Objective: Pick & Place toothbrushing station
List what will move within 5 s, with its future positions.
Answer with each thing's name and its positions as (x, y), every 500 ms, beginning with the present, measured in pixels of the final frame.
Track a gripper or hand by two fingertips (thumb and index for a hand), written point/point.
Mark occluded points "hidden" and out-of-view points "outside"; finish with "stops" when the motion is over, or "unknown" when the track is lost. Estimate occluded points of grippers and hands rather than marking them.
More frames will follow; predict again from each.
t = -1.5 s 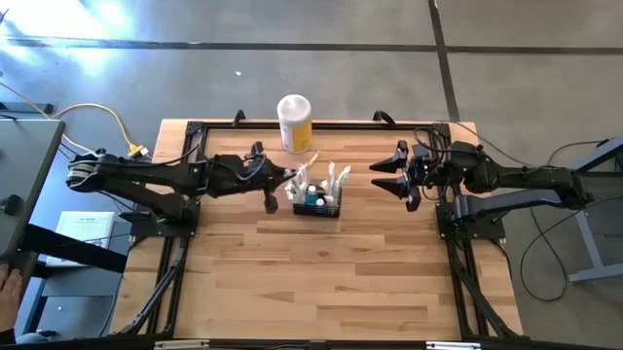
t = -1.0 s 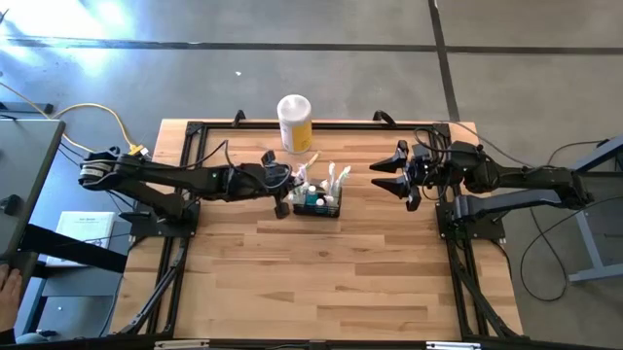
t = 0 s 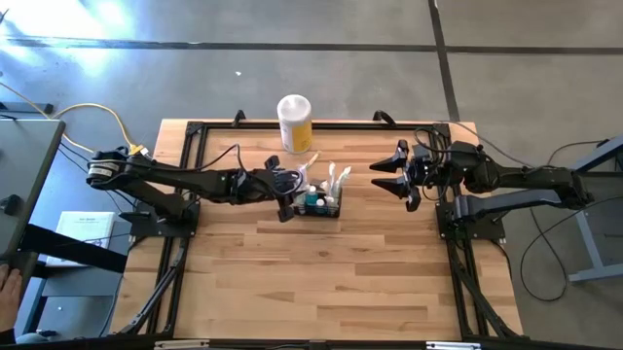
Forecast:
human hand: (5, 265)/(17, 270) (5, 265)/(17, 270) (5, 265)/(17, 270) (5, 265)/(17, 270) (4, 264)/(17, 269) (3, 266)/(16, 269) (3, 270)/(16, 268) (1, 266)/(13, 259) stops
robot's left gripper: (303, 181)/(306, 190) (307, 174)/(309, 189) (291, 149)/(295, 165) (259, 162)/(265, 174) (276, 181)/(280, 192) (281, 179)/(286, 190) (287, 182)/(292, 192) (290, 181)/(296, 190) (288, 183)/(293, 191) (289, 188)/(289, 188) (289, 184)/(289, 184)

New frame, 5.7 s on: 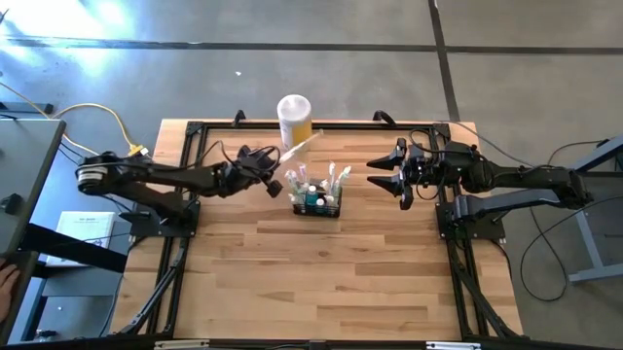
plastic-wrapped toothbrush: (300, 147) (307, 128) (315, 132) (327, 170) (337, 202) (345, 208) (351, 211) (354, 208) (354, 203) (354, 199) (353, 195)
robot's left gripper: (280, 163)/(280, 163) (275, 136)/(276, 137) (289, 143)/(289, 144) (286, 181)/(286, 182) (315, 182)/(315, 182) (325, 188)/(324, 188) (333, 190)/(333, 190) (336, 189)/(336, 190) (336, 189)/(335, 190) (339, 188)/(331, 194) (315, 171)/(309, 185)
robot's right gripper: (367, 177)/(366, 165) (367, 176)/(367, 164) (374, 167)/(372, 154) (376, 187)/(370, 175) (371, 182)/(367, 172) (354, 191)/(350, 181) (344, 199)/(340, 189) (342, 204)/(339, 196) (340, 199)/(339, 198) (340, 199)/(339, 198) (364, 187)/(363, 186)

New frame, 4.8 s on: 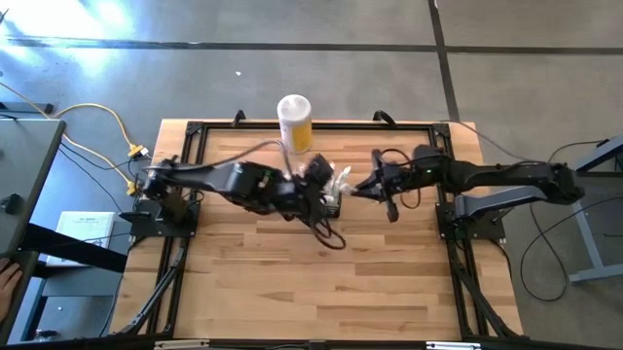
plastic-wrapped toothbrush: (354, 195) (352, 193) (350, 191) (335, 191) (328, 187) stops
robot's left gripper: (331, 178)/(322, 188) (279, 185)/(272, 202) (268, 195)/(261, 211) (269, 200)/(264, 217) (274, 206)/(269, 222) (268, 201)/(263, 218) (270, 198)/(264, 214) (272, 195)/(267, 211) stops
robot's right gripper: (350, 193)/(349, 192) (373, 193)/(372, 192) (350, 188)/(350, 187) (334, 186)/(334, 185) (324, 184)/(324, 183) (326, 187)/(326, 186) (327, 184)/(327, 183) (324, 187)/(324, 186) (322, 189)/(322, 188) (321, 194)/(320, 193) (320, 194)/(320, 190)

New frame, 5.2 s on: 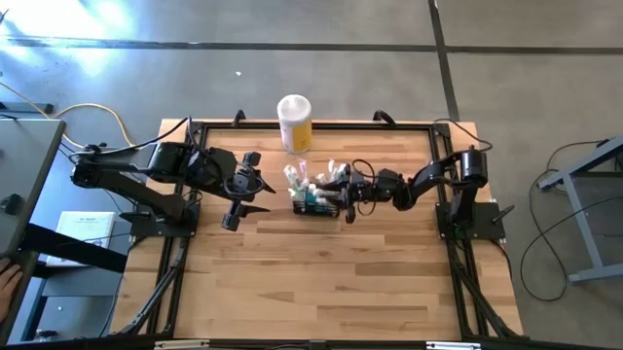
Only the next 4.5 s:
robot's left gripper: (276, 193)/(270, 210) (276, 193)/(271, 210) (276, 193)/(271, 210) (278, 193)/(273, 210) (258, 181)/(256, 198) (235, 174)/(235, 189) (226, 181)/(226, 195) (216, 182)/(216, 183) (236, 210)/(236, 210) (243, 226)/(243, 226)
robot's right gripper: (320, 195)/(319, 188) (320, 202)/(319, 192) (322, 200)/(321, 190) (325, 197)/(324, 186) (350, 191)/(348, 180) (396, 191)/(395, 189) (396, 194)/(396, 194) (392, 193)/(392, 193) (393, 194)/(393, 194) (389, 201)/(389, 201)

